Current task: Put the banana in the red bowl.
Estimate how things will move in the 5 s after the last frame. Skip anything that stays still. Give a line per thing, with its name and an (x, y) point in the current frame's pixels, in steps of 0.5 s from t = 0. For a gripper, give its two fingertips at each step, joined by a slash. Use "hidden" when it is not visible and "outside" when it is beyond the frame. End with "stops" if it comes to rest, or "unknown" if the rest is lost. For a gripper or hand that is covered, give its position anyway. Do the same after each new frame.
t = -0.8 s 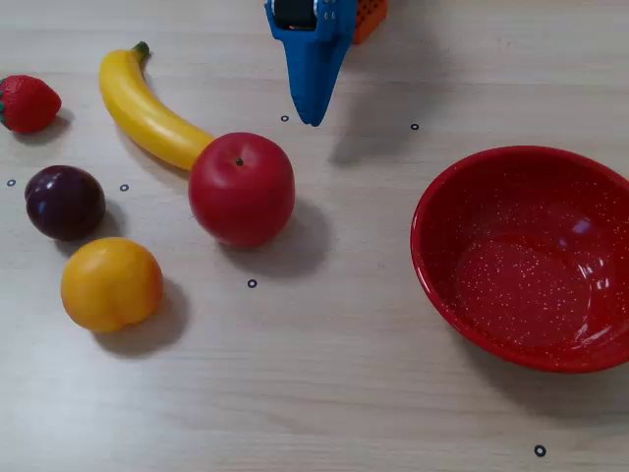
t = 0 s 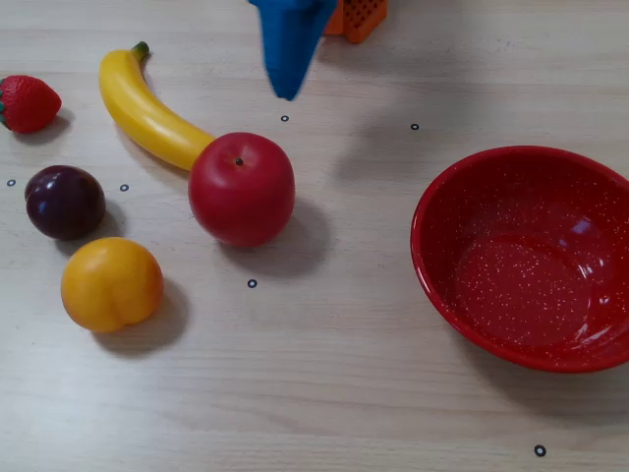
yellow banana: (148, 118) (148, 118) (148, 118) (146, 123) (143, 135) (156, 89) (157, 17) (384, 91) (499, 200) (503, 230) (487, 241)
blue gripper: (281, 96)/(290, 99) (199, 74)/(222, 67) (142, 87)/(181, 64) (125, 146)/(178, 105) (130, 170)/(168, 129) (134, 123)/(170, 83) (120, 49)/(143, 7) (421, 141)/(406, 87) (565, 238)/(523, 182) (562, 184)/(526, 143) (534, 94)/(512, 72)

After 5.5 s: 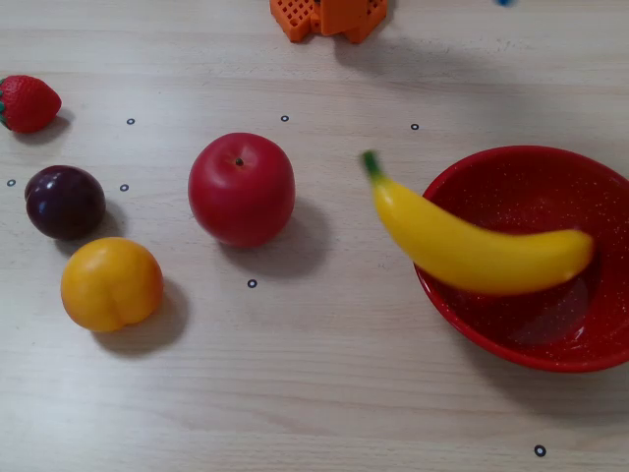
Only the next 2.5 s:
yellow banana: (471, 251) (502, 271) (480, 257) (509, 274) (496, 271) (473, 254)
blue gripper: (505, 4)/(497, 0) (309, 4)/(313, 2) (309, 48)/(316, 48) (311, 106)/(319, 108) stops

